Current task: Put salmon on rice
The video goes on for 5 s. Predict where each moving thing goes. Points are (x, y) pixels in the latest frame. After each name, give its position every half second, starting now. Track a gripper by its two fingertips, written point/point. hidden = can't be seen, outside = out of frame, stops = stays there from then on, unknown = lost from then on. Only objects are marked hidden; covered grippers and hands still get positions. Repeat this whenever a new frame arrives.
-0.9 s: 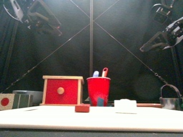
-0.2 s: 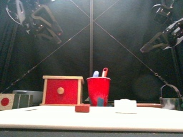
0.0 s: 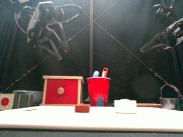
red salmon block: (82, 108) (82, 108) (82, 108) (83, 108) (84, 108) (83, 108) (83, 108) (79, 106) (101, 87) (118, 90) (122, 94)
robot's left gripper: (58, 55)/(66, 45) (65, 82)/(84, 72) (68, 94)/(91, 86) (66, 97)/(90, 92) (67, 98)/(92, 93) (67, 100)/(93, 96) (64, 99)/(90, 96) (65, 96)/(86, 93) (91, 85)/(111, 80) (103, 86)/(123, 81) (104, 88)/(124, 84)
robot's right gripper: (145, 47)/(144, 47) (146, 52)/(146, 52) (147, 54)/(147, 54) (148, 55)/(148, 55) (149, 57)/(149, 57) (150, 57)/(149, 57) (150, 58)/(150, 58) (151, 59)/(151, 59) stops

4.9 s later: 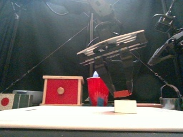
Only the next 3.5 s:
red salmon block: (122, 94) (123, 96) (123, 96) (122, 96) (122, 96) (126, 97) stops
robot's left gripper: (104, 87)/(124, 83) (104, 91)/(125, 87) (104, 91)/(125, 87) (104, 91)/(125, 87) (103, 91)/(125, 87) (100, 88)/(127, 83) (83, 55)/(99, 47) (64, 45)/(66, 34)
robot's right gripper: (152, 60)/(152, 60) (152, 60)/(152, 60) (152, 61)/(152, 61) (152, 61)/(152, 61) (152, 61)/(152, 61) (153, 61)/(153, 61) (150, 56)/(150, 56) (146, 49)/(146, 49)

